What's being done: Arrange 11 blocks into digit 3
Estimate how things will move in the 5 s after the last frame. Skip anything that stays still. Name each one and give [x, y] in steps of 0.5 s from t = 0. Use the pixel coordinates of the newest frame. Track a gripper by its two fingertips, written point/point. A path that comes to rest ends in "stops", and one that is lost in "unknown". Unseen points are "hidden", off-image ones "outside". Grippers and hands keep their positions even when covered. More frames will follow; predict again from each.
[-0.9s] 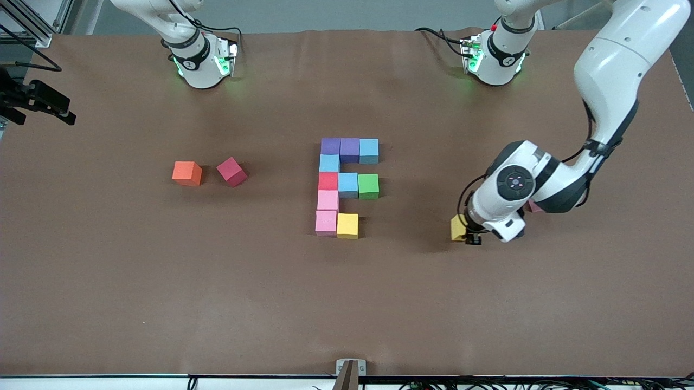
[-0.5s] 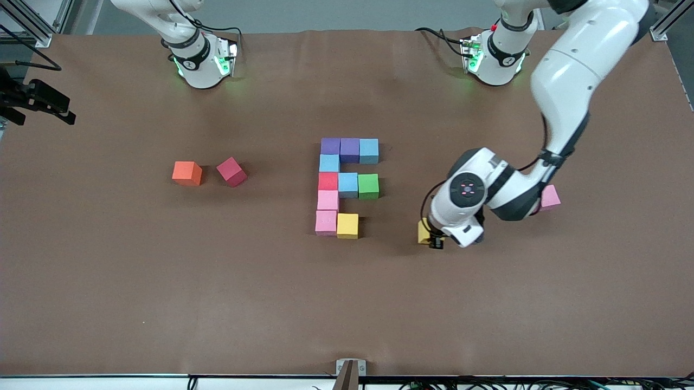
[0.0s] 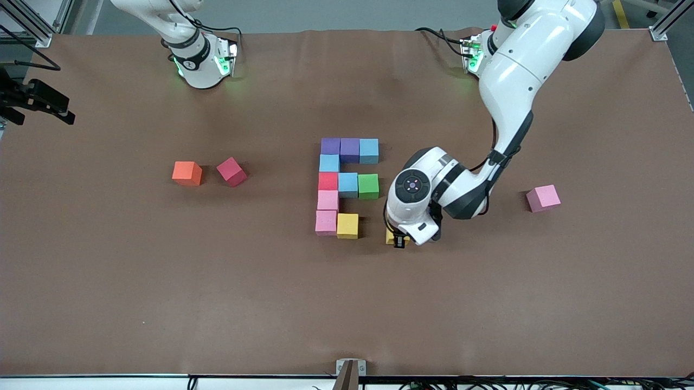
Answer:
yellow block: [397, 232] [381, 232] [373, 230] [369, 228] stops
robot's left gripper: [398, 240]/[399, 222] [381, 240]/[382, 222] [372, 237]/[374, 220] [367, 236]/[369, 219] [365, 237]/[366, 219] [366, 244]/[367, 216] [375, 243]/[376, 213] [410, 253]/[420, 222] [454, 247]/[478, 225] [505, 228]/[539, 219] [575, 191]/[614, 186]

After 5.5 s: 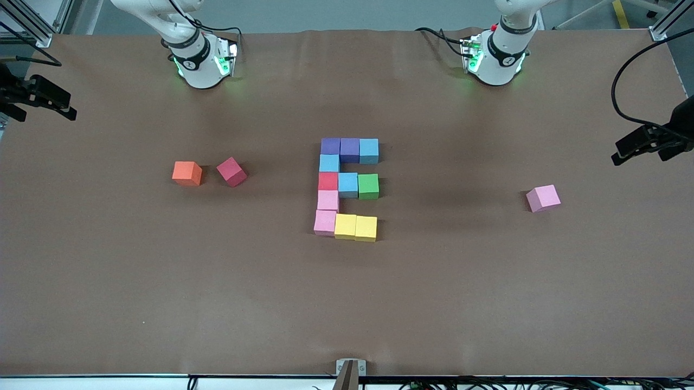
robot's left gripper: [614, 163]/[657, 158] [620, 150]/[664, 147] [612, 145]/[657, 143] [616, 144]/[662, 143] [622, 144]/[668, 142] [624, 145]/[670, 142] [621, 145]/[668, 145] [622, 145]/[669, 145] [615, 145]/[662, 145] [607, 145]/[653, 144] [608, 143]/[655, 142]

